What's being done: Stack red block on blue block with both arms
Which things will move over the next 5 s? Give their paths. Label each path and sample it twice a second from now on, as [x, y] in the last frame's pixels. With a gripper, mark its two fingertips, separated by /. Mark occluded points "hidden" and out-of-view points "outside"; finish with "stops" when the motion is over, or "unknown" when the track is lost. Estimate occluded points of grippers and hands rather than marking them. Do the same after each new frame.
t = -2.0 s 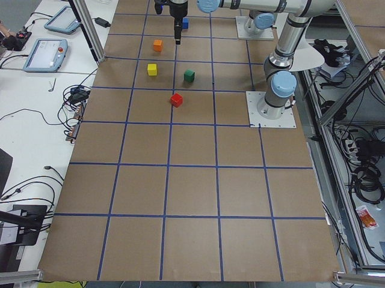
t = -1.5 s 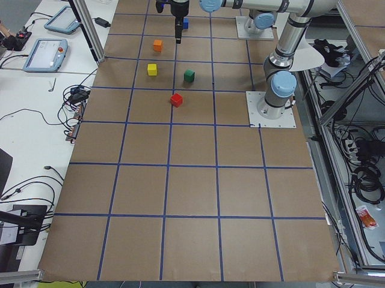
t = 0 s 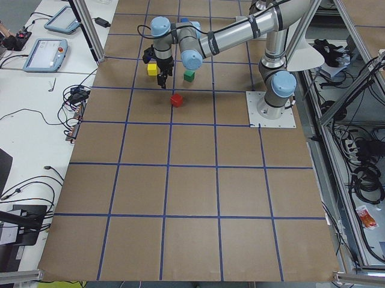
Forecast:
red block: [176, 100] [176, 100] [176, 100] [171, 93] [165, 72] [166, 61] [169, 59] [171, 57] stops
robot's left gripper: [165, 88]/[171, 76] [171, 101]/[178, 90] [173, 104]/[180, 93] [172, 99]/[176, 93] [163, 75]/[166, 68] [169, 56]/[170, 50] [174, 59]/[176, 53] [169, 56]/[173, 47] [161, 46]/[164, 34] [163, 41]/[166, 29] [174, 40]/[176, 28]
robot's right gripper: outside outside outside [183, 0]/outside [183, 0]/outside [183, 0]/outside [183, 0]/outside [184, 1]/outside [182, 3]/outside [177, 17]/[177, 9] [174, 33]/[171, 24]

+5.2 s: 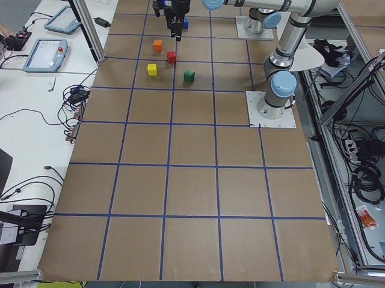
red block: [171, 57] [171, 57] [171, 57] [171, 57] [172, 46] [173, 34] [174, 23] hidden hidden hidden [185, 17]
robot's right gripper: [174, 39]/[171, 31] [175, 50]/[171, 42] [175, 57]/[171, 49] [175, 59]/[172, 52] [175, 60]/[173, 54] [176, 53]/[174, 48] [177, 25]/[176, 20] [181, 14]/[181, 9] [183, 13]/[183, 9] [185, 15]/[184, 11] [187, 17]/[186, 13]

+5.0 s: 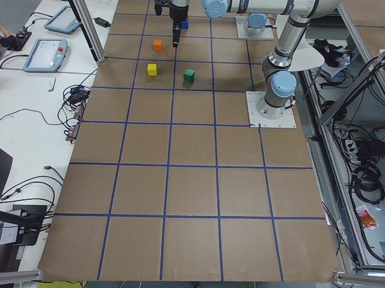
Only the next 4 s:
robot's right gripper: [187, 17]/[186, 13] [187, 18]/[187, 14] [187, 18]/[186, 13] [187, 16]/[186, 10] [189, 3]/outside outside outside [193, 1]/outside [193, 2]/outside

